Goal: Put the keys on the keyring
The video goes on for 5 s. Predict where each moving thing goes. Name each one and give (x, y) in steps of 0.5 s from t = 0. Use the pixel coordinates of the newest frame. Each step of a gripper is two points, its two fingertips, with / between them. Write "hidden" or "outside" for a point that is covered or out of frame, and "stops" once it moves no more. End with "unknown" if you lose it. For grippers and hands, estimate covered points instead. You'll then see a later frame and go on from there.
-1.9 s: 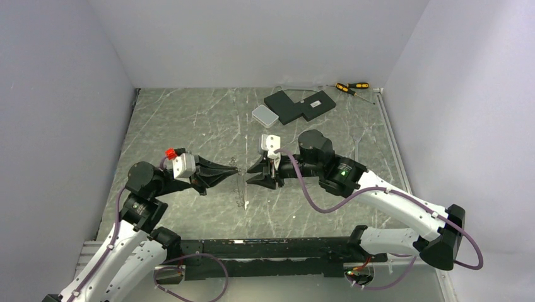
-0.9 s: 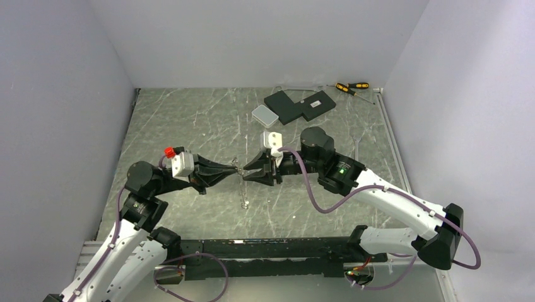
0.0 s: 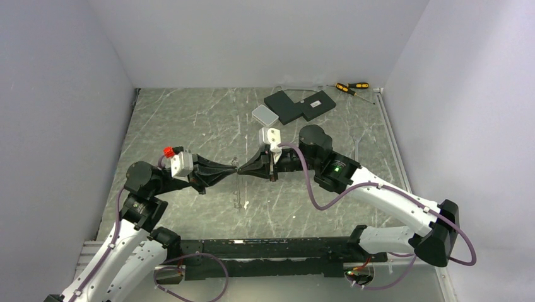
flat metal ring with small keyrings: (237, 183) (239, 185) (253, 179) (255, 185) (254, 187) (254, 187) (254, 186) (254, 186) stops
robot's left gripper: (236, 168)/(236, 168) (235, 162)/(238, 174) (236, 160)/(238, 177) (249, 168)/(249, 178) (253, 171)/(253, 178) (256, 175)/(256, 176) (256, 177)/(256, 177) (253, 173)/(253, 173) stops
robot's right gripper: (238, 170)/(238, 170) (241, 173)/(241, 172) (255, 168)/(255, 168) (257, 176)/(257, 175) (256, 176)/(256, 176) (256, 177)/(256, 177) (256, 178)/(256, 178) (254, 175)/(255, 166) (255, 178)/(257, 164) (255, 174)/(256, 171) (255, 173)/(255, 173)

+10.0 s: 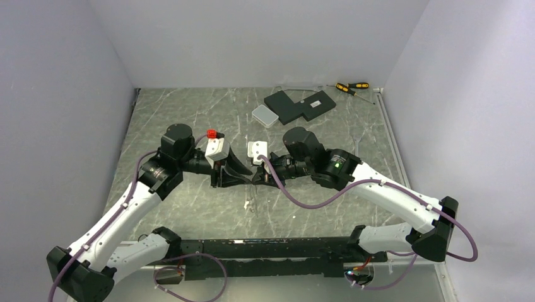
robot's left gripper: (252, 174)/(251, 181) (253, 177)/(253, 180) (253, 178)/(253, 178) (249, 174)/(249, 174) (248, 170)/(248, 170) stops
robot's right gripper: (252, 181)/(252, 181) (253, 182)/(253, 181) (253, 181)/(253, 181) (254, 182)/(256, 165) (257, 174)/(259, 161) (257, 175)/(258, 164) (250, 178)/(251, 165) (247, 177)/(247, 169) (252, 177)/(253, 165) (252, 169)/(252, 167) (252, 168)/(252, 168)

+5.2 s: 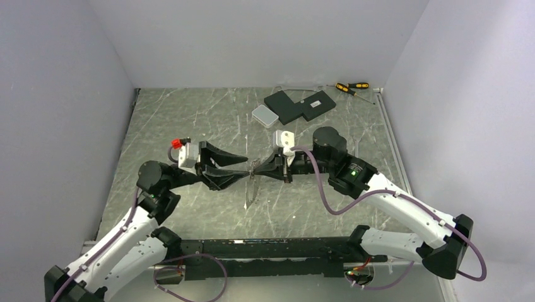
flat metal ring with small keyrings: (252, 183) (257, 183) (261, 184) (262, 184) (264, 183) (266, 183) (266, 185) (262, 186) (258, 189) (255, 189) (255, 185)
robot's left gripper: (247, 159)/(249, 172) (245, 152)/(247, 166) (255, 163)/(255, 171) (262, 170)/(262, 176) (262, 170)/(262, 176) (262, 171)/(262, 174) (262, 173)/(262, 173) (256, 174)/(256, 174) (254, 175)/(254, 175) stops
robot's right gripper: (254, 171)/(254, 170) (257, 175)/(257, 174) (262, 172)/(262, 172) (262, 172)/(262, 172) (263, 173)/(263, 173) (264, 173)/(264, 172) (264, 173)/(264, 172) (264, 172)/(267, 158) (265, 171)/(267, 160) (260, 177)/(260, 165) (258, 181)/(257, 171)

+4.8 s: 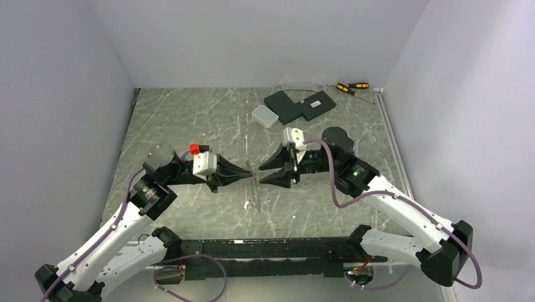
flat metal ring with small keyrings: (253, 186) (257, 184) (258, 185) (258, 184) (249, 161) (249, 167) (224, 157) (221, 171) (224, 181) stops
robot's left gripper: (252, 174)/(252, 174) (252, 171)/(252, 171) (251, 170)/(251, 170) (250, 170)/(250, 170) (243, 157)/(248, 187) (218, 140)/(235, 165) (179, 131)/(207, 143) (156, 133)/(188, 139) stops
robot's right gripper: (259, 180)/(259, 168) (257, 181)/(256, 173) (255, 179)/(254, 177) (256, 171)/(256, 170) (261, 156)/(261, 155) (254, 154)/(255, 153) (223, 145)/(223, 145) (213, 158)/(213, 158) (245, 194)/(245, 194) (252, 203)/(253, 203) (246, 216)/(249, 211)

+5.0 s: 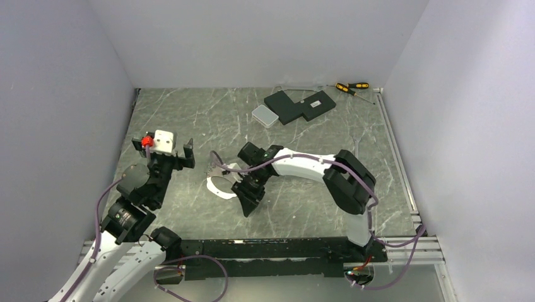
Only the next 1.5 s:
robot's left gripper: (160, 132)/(191, 138) (159, 132)/(190, 137) (166, 130)/(197, 137) (174, 131)/(203, 139)
robot's right gripper: (246, 215)/(248, 210) (240, 185)/(244, 178) (236, 155)/(254, 139) (257, 130)/(282, 122)

